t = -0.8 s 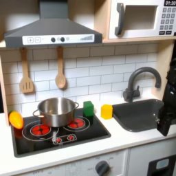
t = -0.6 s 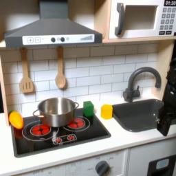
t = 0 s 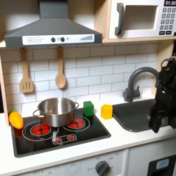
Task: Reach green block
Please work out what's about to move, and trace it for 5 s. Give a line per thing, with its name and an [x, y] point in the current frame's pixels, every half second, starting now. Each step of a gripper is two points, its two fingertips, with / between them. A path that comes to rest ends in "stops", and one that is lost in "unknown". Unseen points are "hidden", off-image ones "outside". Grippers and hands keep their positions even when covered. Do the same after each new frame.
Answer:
gripper: [156, 131]/[171, 126] [143, 123]/[158, 119] [129, 118]/[143, 114] [117, 111]/[130, 107] [106, 106]/[119, 103] [99, 102]/[111, 99] [93, 99]/[105, 96] [88, 97]/[100, 95] [86, 99]/[97, 96] [84, 100]/[96, 97] [83, 102]/[94, 99]

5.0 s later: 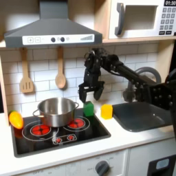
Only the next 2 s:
gripper: [83, 102]/[94, 99] [82, 104]/[93, 101] [82, 107]/[93, 104] [81, 111]/[92, 108] [81, 111]/[92, 109]

